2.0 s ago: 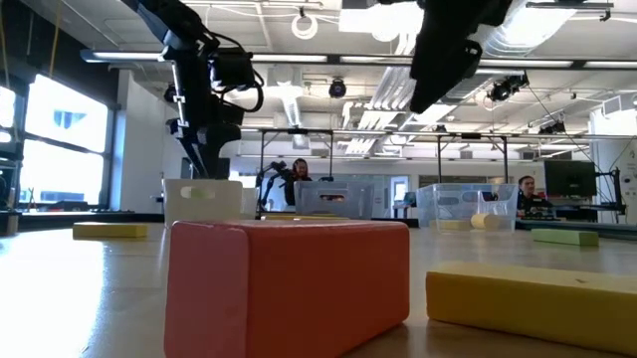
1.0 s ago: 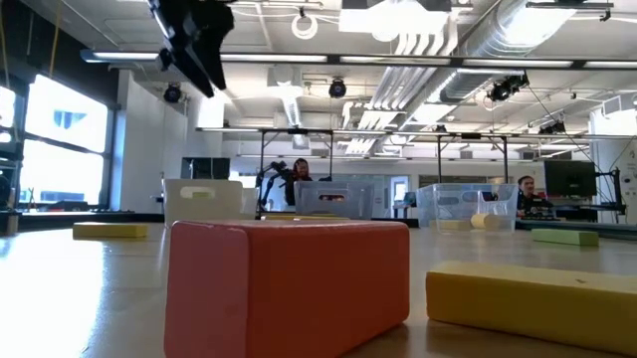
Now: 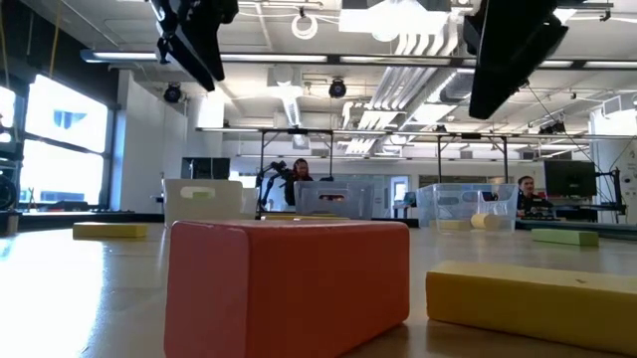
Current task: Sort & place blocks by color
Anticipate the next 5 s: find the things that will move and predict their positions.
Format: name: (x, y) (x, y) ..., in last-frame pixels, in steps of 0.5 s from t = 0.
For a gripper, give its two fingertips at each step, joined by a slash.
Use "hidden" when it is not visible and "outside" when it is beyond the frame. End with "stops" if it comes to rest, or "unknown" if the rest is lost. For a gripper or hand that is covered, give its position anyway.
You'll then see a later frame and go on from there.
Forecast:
flat yellow rectangular block: (542, 306) (542, 306) (542, 306) (538, 299) (518, 265) (498, 230) (467, 189) (429, 137) (438, 132) (451, 147) (453, 166)
robot's left gripper: (214, 89)/(222, 82) (215, 91)/(224, 83) (216, 90)/(226, 82) (216, 90)/(226, 82) (216, 90)/(226, 82) (217, 90)/(226, 83) (215, 94)/(222, 89) (205, 115)/(208, 113) (206, 112)/(207, 110) (207, 110)/(201, 109) (198, 108)/(187, 99)
robot's right gripper: (487, 76)/(478, 118) (505, 139)/(494, 173) (529, 183)/(503, 213) (563, 321)/(515, 298) (548, 336)/(525, 310) (545, 313)/(532, 302) (474, 201)/(474, 198) (433, 142)/(436, 139) (435, 123)/(440, 119) (462, 155)/(467, 150) (453, 171)/(460, 169)

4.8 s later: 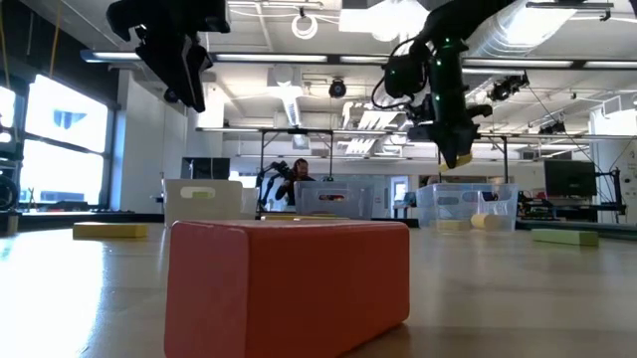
flat yellow rectangular block: (455, 162) (451, 172) (462, 192) (473, 211) (480, 223) stops
small green block: hidden hidden hidden hidden hidden hidden hidden hidden hidden (120, 138) (170, 122)
robot's left gripper: (204, 110)/(195, 107) (185, 100)/(171, 85) (133, 75)/(101, 54) (69, 92)/(12, 65) outside outside outside outside outside (86, 179)/(66, 183) (190, 123)/(186, 125)
robot's right gripper: (454, 167)/(461, 163) (452, 173)/(458, 173) (458, 176)/(464, 176) (457, 186)/(467, 185) (457, 185)/(469, 184) (453, 168)/(467, 168) (453, 155)/(467, 156) (451, 153)/(465, 154) (443, 135)/(454, 135) (435, 113)/(442, 116) (431, 105)/(433, 109)

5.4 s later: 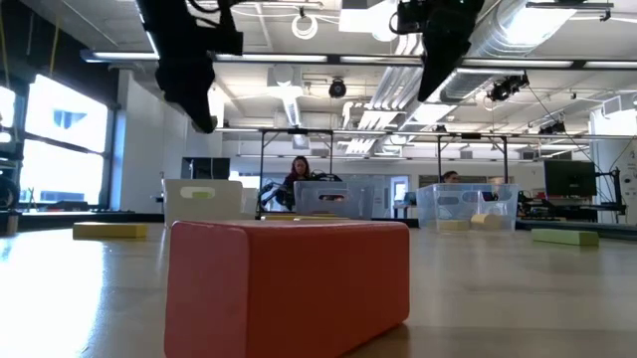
small green block: (206, 123) (214, 137) (218, 149) (212, 169) hidden hidden hidden hidden hidden hidden hidden
robot's left gripper: (210, 124)/(211, 128) (216, 138)/(221, 140) (215, 148)/(221, 149) (215, 170)/(220, 171) (216, 174)/(225, 175) (228, 159)/(236, 156) (255, 129)/(251, 123) (278, 100)/(274, 89) (284, 87)/(283, 72) (295, 142)/(293, 135) (296, 213)/(293, 219)
robot's right gripper: (422, 97)/(421, 101) (411, 80)/(411, 90) (393, 57)/(401, 72) (392, 48)/(404, 63) (399, 54)/(411, 67) stops

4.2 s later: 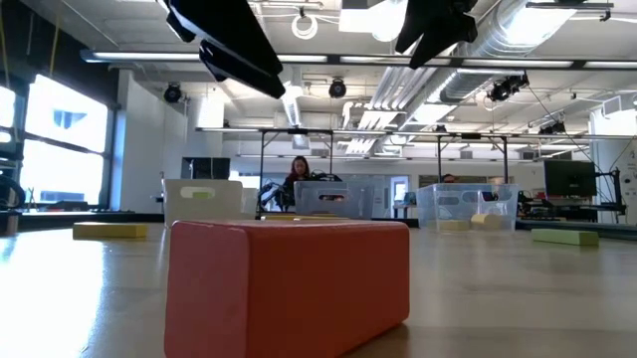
yellow arch block: (307, 234) (311, 234) (315, 234) (318, 234) (318, 234) (321, 234) (326, 234) (329, 234) (338, 231) (356, 217) (376, 191)
robot's left gripper: (287, 100)/(284, 86) (296, 174)/(294, 174) (302, 215)/(300, 221) (307, 209)/(305, 215) (304, 204)/(303, 204) (299, 227)/(299, 231) (307, 232)/(309, 236) (320, 229)/(321, 230) (325, 255)/(325, 256) (335, 251)/(335, 251) (353, 218)/(353, 218)
robot's right gripper: (400, 54)/(412, 68) (400, 54)/(412, 68) (400, 54)/(412, 68) (400, 53)/(412, 68) (400, 53)/(412, 68) (400, 53)/(412, 68) (400, 53)/(413, 68) (401, 53)/(413, 68) (401, 53)/(413, 69) (402, 53)/(414, 69) (418, 30)/(424, 55)

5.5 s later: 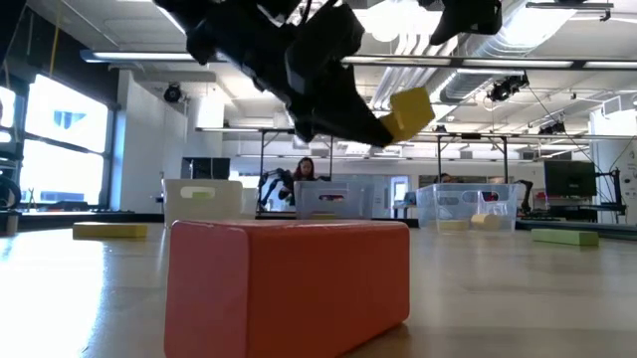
yellow arch block: (402, 117) (396, 70) (389, 22) (391, 9) (397, 9) (416, 32) (459, 73) (459, 109) (459, 142) (454, 162) (456, 173)
robot's left gripper: (384, 144)/(384, 144) (382, 65)/(382, 65) (374, 44)/(374, 44) (379, 27)/(379, 27) (377, 28)/(377, 28) (369, 47)/(375, 43) (335, 74)/(341, 70) (291, 60)/(292, 54) (259, 85)/(258, 81) (237, 130)/(238, 129) (232, 141)/(234, 141)
robot's right gripper: (424, 10)/(434, 44) outside/(419, 28) outside/(403, 26) outside/(395, 23) (387, 1)/(396, 20) (408, 31)/(416, 44) (454, 78)/(462, 80) (457, 115)/(465, 111) (462, 146)/(468, 141) (449, 168)/(456, 164) (454, 173)/(461, 170)

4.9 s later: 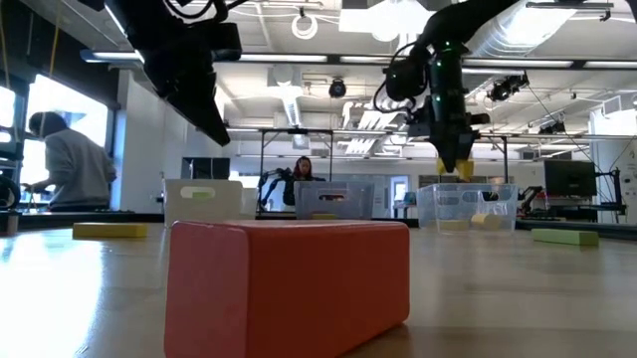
yellow arch block: (455, 168) (461, 191) (468, 213) stops
robot's left gripper: (230, 143)/(231, 143) (233, 141)/(234, 140) (233, 141)/(234, 140) (233, 141)/(234, 140) (233, 141)/(235, 140) (247, 132)/(250, 129) stops
robot's right gripper: (452, 172)/(459, 169) (454, 174)/(465, 172) (461, 167)/(471, 166) (467, 137)/(474, 138) (515, 108)/(514, 115) (620, 70)/(603, 84) outside outside outside outside outside

